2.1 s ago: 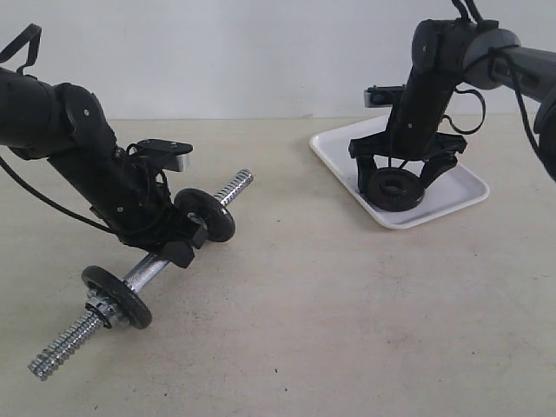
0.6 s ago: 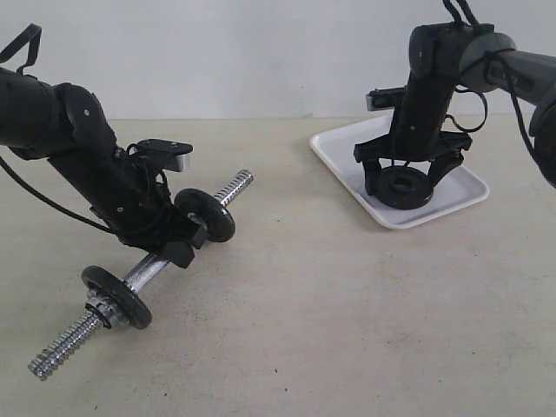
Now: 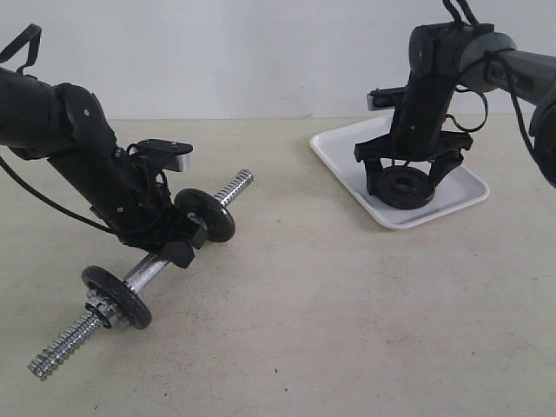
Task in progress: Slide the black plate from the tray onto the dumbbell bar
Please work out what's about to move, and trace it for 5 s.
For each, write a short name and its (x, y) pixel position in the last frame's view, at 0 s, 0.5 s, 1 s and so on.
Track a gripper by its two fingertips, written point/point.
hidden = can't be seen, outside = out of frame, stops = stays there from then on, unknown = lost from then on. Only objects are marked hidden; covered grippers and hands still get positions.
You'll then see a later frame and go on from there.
black weight plate: (404, 187) (408, 168) (417, 120) (396, 90) (379, 112) (352, 107) (319, 92) (297, 99) (324, 106) (323, 132) (321, 144)
chrome dumbbell bar with plates: (161, 257) (161, 257) (161, 257) (160, 256) (159, 240) (157, 236) (154, 244) (152, 230) (149, 239) (161, 233) (169, 234)
robot's left gripper: (176, 257)/(190, 262) (176, 257)/(190, 262) (176, 257)/(190, 262) (176, 256)/(190, 262) (175, 231)/(189, 238) (174, 224)/(188, 231) (169, 237)/(183, 246) (169, 222)/(181, 233) (167, 228)/(178, 241) (178, 224)/(187, 239) (191, 218)/(199, 234)
robot's right gripper: (377, 193)/(431, 186) (377, 195)/(429, 185) (382, 125)/(439, 112) (356, 93)/(415, 81) (333, 103)/(391, 96) (325, 114)/(379, 97) (287, 104)/(329, 73) (269, 118)/(296, 76) (300, 125)/(317, 88) (307, 149)/(320, 107) (308, 179)/(307, 119)

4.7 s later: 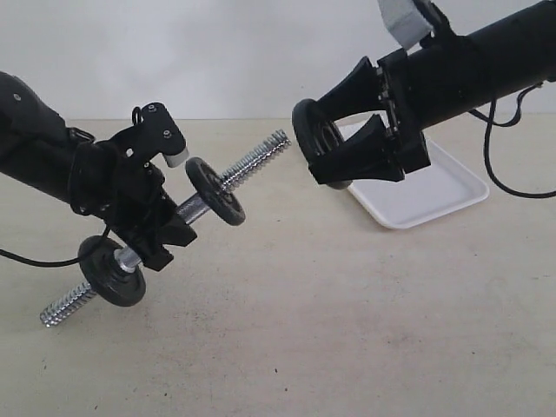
black weight plate: (322, 144) (320, 144) (321, 143) (341, 136) (326, 134) (321, 137) (318, 138) (316, 134) (314, 132) (314, 132) (300, 145)
chrome dumbbell bar with plates: (164, 231) (173, 235) (182, 239) (184, 231) (186, 226) (186, 225) (187, 224) (187, 223) (188, 222) (188, 221) (193, 219)
robot's left gripper: (185, 221)/(192, 236) (194, 224)/(201, 240) (205, 230)/(210, 248) (207, 221)/(211, 240) (209, 215)/(214, 233) (210, 215)/(215, 233) (211, 215)/(215, 233) (211, 215)/(216, 233) (212, 213)/(216, 232) (212, 212)/(217, 231) (216, 209)/(220, 228)
robot's right gripper: (307, 172)/(312, 119) (309, 181)/(306, 117) (311, 181)/(307, 116) (327, 168)/(330, 112) (311, 166)/(314, 109) (307, 174)/(311, 120) (304, 168)/(308, 113) (303, 166)/(307, 110) (302, 164)/(305, 105) (301, 162)/(306, 106) (284, 178)/(289, 122)

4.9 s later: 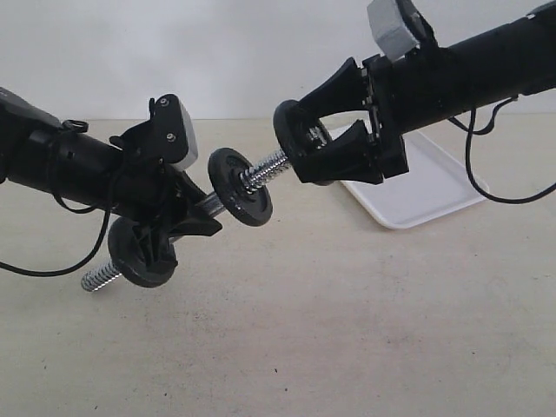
black weight plate: (305, 142) (280, 156) (265, 165) (262, 164) (258, 175) (249, 187) (227, 164) (206, 144) (183, 133) (174, 130) (196, 138)
chrome dumbbell bar with plates: (192, 220) (195, 218) (195, 216) (193, 215) (192, 219) (190, 224) (178, 215) (170, 209) (176, 206) (188, 200) (212, 195)
robot's left gripper: (215, 210)/(219, 228) (217, 207)/(222, 226) (220, 204)/(224, 223) (218, 203)/(223, 221) (217, 200)/(222, 219) (215, 210)/(220, 229) (204, 202)/(213, 218) (183, 190)/(198, 195) (184, 192)/(201, 189) (182, 188)/(198, 179) (208, 177)/(221, 166)
robot's right gripper: (289, 173)/(294, 118) (276, 180)/(282, 124) (243, 196)/(257, 140) (238, 190)/(261, 143) (236, 185)/(263, 141) (220, 168)/(257, 122) (226, 155)/(268, 113) (278, 83)/(279, 83) (318, 164)/(319, 164) (343, 210)/(344, 209) (345, 206)/(345, 206)

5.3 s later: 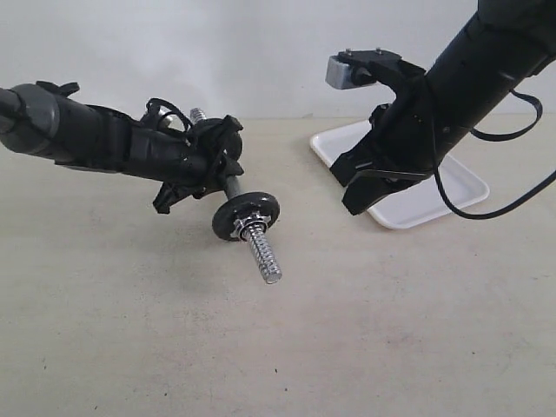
black weight plate: (215, 137) (244, 134) (273, 131) (280, 130) (281, 130) (287, 130) (288, 129) (287, 129) (287, 129) (295, 128) (298, 128)
chrome dumbbell bar with plates: (233, 183) (260, 179) (287, 174) (293, 173) (294, 173) (299, 176) (301, 176) (301, 175) (301, 175) (310, 175) (317, 175)
robot's left gripper: (232, 177)/(243, 164) (282, 177)/(293, 165) (297, 175)/(307, 162) (299, 177)/(310, 164) (300, 177)/(310, 164) (308, 180)/(318, 168) (309, 181)/(319, 169) (306, 181)/(317, 169) (306, 181)/(316, 169) (303, 175)/(317, 158) (311, 115)/(326, 95)

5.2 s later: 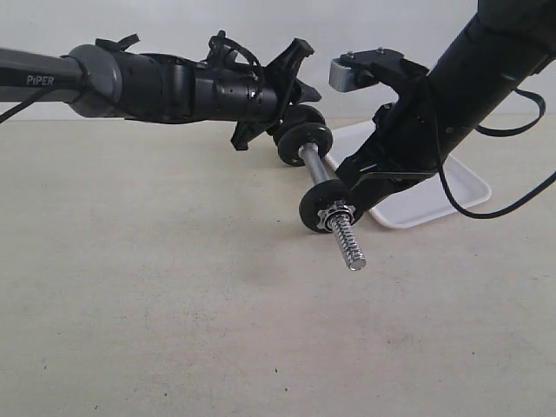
robot's left gripper: (312, 115)/(327, 95) (324, 65)/(335, 58) (265, 52)/(268, 53) outside outside outside outside outside outside outside outside
robot's right gripper: (353, 206)/(353, 206) (354, 206)/(354, 206) (382, 124)/(382, 124) outside outside outside outside outside outside stops

